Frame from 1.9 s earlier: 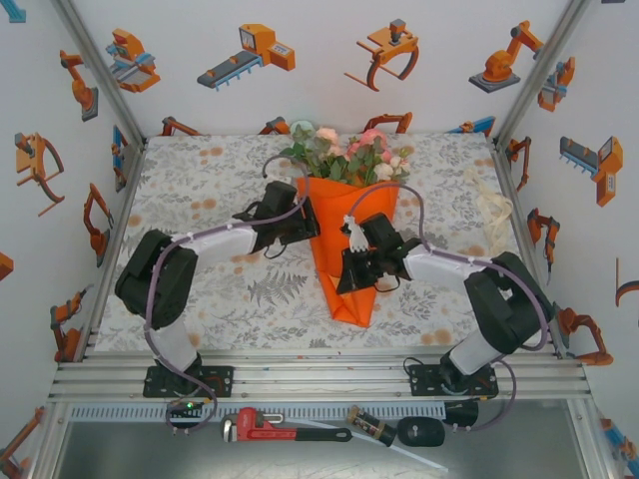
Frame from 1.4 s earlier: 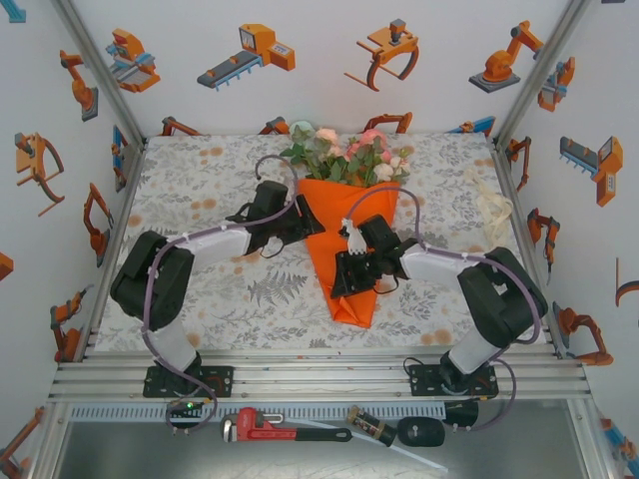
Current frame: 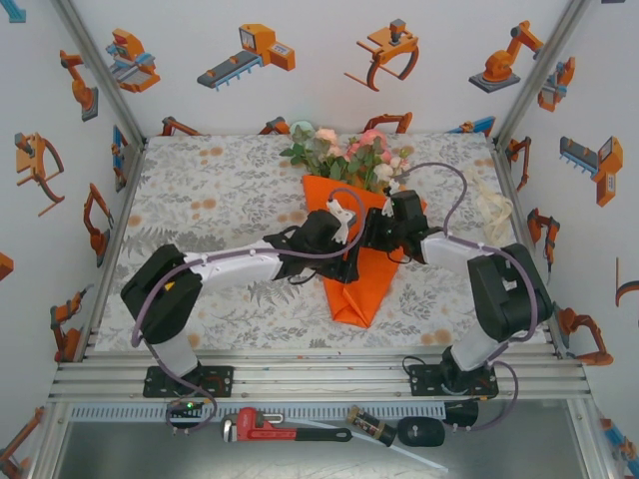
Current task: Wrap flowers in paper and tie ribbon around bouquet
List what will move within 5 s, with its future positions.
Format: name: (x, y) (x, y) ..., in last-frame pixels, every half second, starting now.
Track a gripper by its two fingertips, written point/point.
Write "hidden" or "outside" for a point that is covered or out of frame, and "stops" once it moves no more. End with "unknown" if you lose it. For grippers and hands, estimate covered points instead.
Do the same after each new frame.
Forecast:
robot's left gripper: (343, 253)/(361, 260) (353, 251)/(354, 251) (336, 256)/(336, 256) (330, 255)/(334, 255) (340, 234)/(349, 236) (349, 266)/(354, 268) (344, 264)/(349, 265) (341, 267)/(345, 268) (339, 264)/(346, 266) (354, 252)/(364, 256) (378, 270)/(386, 278)
robot's right gripper: (359, 227)/(370, 231) (359, 226)/(370, 230) (373, 214)/(386, 218) (367, 234)/(378, 238) (364, 235)/(375, 239) (365, 235)/(376, 239) (370, 248)/(379, 255) (384, 242)/(391, 251) (399, 212)/(406, 221) (405, 230)/(412, 238) (404, 240)/(412, 248)

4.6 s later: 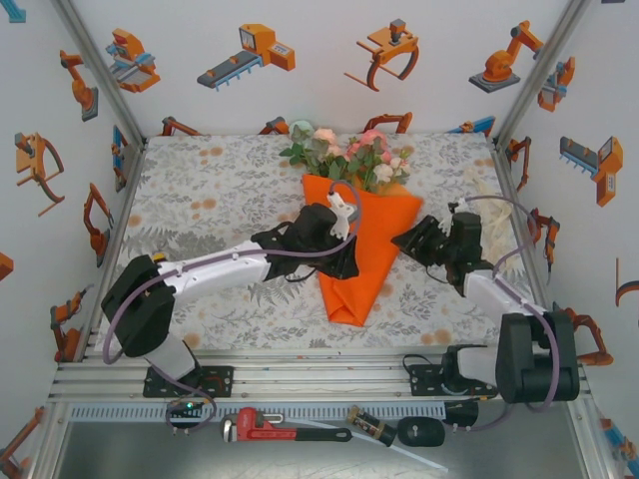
robot's left gripper: (354, 251)/(363, 256) (378, 270)/(386, 278) (369, 264)/(379, 272) (361, 261)/(369, 267) (351, 261)/(358, 265) (329, 244)/(344, 248) (290, 225)/(309, 221) (291, 218)/(312, 215) (347, 273)/(358, 279) (338, 284)/(348, 289) (337, 284)/(347, 289)
robot's right gripper: (405, 229)/(413, 237) (404, 240)/(412, 248) (391, 237)/(396, 240) (386, 235)/(393, 240) (389, 233)/(394, 237) (380, 243)/(385, 247) (375, 241)/(379, 244) (363, 242)/(368, 246) (363, 240)/(368, 244) (368, 250)/(374, 254) (371, 250)/(376, 256)

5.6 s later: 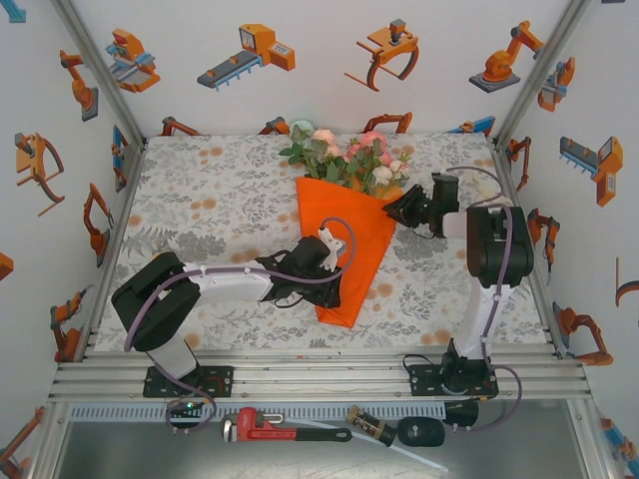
robot's left gripper: (335, 284)/(345, 288) (332, 283)/(344, 288) (331, 261)/(350, 271) (334, 274)/(347, 281) (323, 285)/(333, 289) (323, 285)/(332, 289) (315, 246)/(335, 251) (281, 190)/(299, 187) (295, 197)/(309, 194) (276, 202)/(295, 200) (292, 213)/(314, 222)
robot's right gripper: (395, 198)/(399, 205) (407, 184)/(411, 191) (405, 191)/(410, 197) (369, 250)/(374, 255) (387, 234)/(391, 239) (402, 195)/(405, 200) (405, 177)/(410, 184) (346, 267)/(354, 269) (330, 271)/(338, 272) (333, 267)/(342, 267) (438, 187)/(451, 194)

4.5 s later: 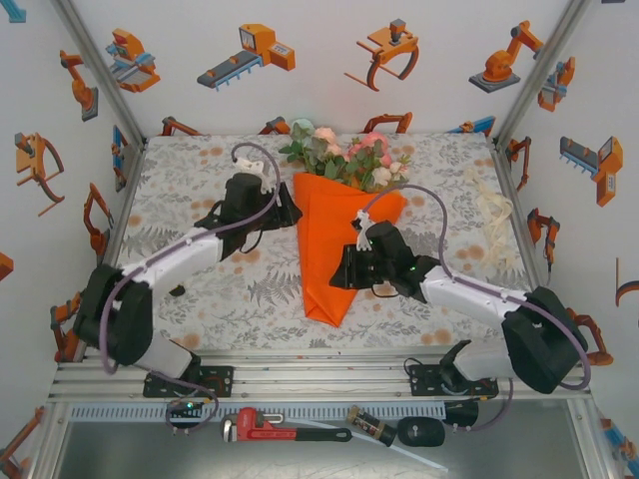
cream ribbon: (493, 213) (493, 213) (493, 213) (493, 213) (493, 212) (490, 208) (490, 210) (489, 210) (488, 210) (486, 210) (457, 211)
robot's left gripper: (276, 200)/(294, 198) (290, 213)/(312, 222) (310, 224)/(329, 240) (311, 223)/(330, 240) (310, 222)/(330, 240) (309, 220)/(329, 238) (303, 219)/(326, 239) (302, 219)/(325, 238) (301, 219)/(324, 239) (300, 219)/(324, 238) (300, 211)/(325, 224)
robot's right gripper: (333, 267)/(341, 267) (431, 190)/(445, 197) (484, 180)/(501, 187) (473, 191)/(495, 195) (480, 188)/(480, 188) (486, 169)/(499, 173) (484, 186)/(494, 189) (480, 187)/(489, 190) (480, 187)/(492, 192) (482, 191)/(482, 191) (408, 167)/(408, 167)

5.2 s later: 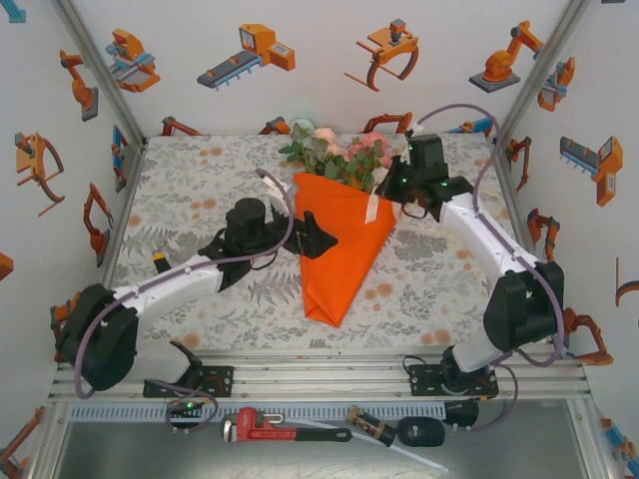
cream ribbon: (447, 212) (426, 223) (403, 233) (362, 248) (346, 249) (342, 251) (341, 251) (336, 267) (330, 302) (325, 315) (319, 315)
robot's left gripper: (310, 212)/(333, 223) (332, 203)/(336, 202) (293, 183)/(293, 183) (178, 202)/(178, 202) (101, 225)/(101, 225) (107, 221)/(107, 221) (106, 222)/(106, 222) (43, 251)/(43, 251) (43, 256)/(43, 256) (101, 220)/(101, 220) (135, 186)/(149, 167)
robot's right gripper: (384, 177)/(384, 177) (348, 190)/(348, 190) (429, 174)/(442, 182) (471, 192)/(482, 201) (504, 188)/(516, 205) (494, 191)/(502, 209) (489, 197)/(489, 197) (542, 206)/(542, 206) (500, 253)/(500, 253) (487, 266)/(488, 266) (482, 248)/(493, 270)

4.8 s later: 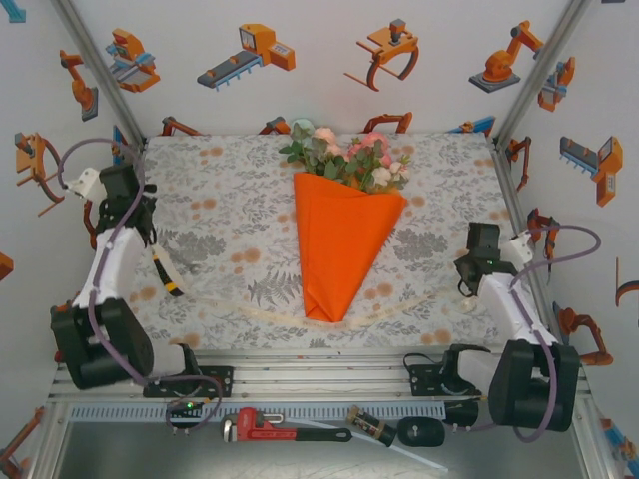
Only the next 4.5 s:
orange wrapping paper: (341, 237) (341, 237) (341, 237) (341, 237) (342, 237) (344, 232) (347, 235) (350, 249) (348, 254) (348, 254)
robot's left gripper: (122, 199)/(124, 195) (142, 186)/(168, 159) (227, 194)/(257, 182) (288, 222)/(311, 213) (298, 239)/(314, 232) (309, 238)/(313, 236) (315, 230)/(316, 229) (321, 252)/(323, 251) (311, 260)/(322, 255) (301, 253)/(318, 246)
robot's right gripper: (481, 262)/(488, 274) (460, 220)/(473, 238) (400, 221)/(413, 234) (373, 244)/(385, 257) (367, 250)/(375, 259) (372, 249)/(377, 254) (376, 243)/(378, 245) (382, 259)/(385, 261) (381, 255)/(396, 267) (385, 249)/(402, 262)

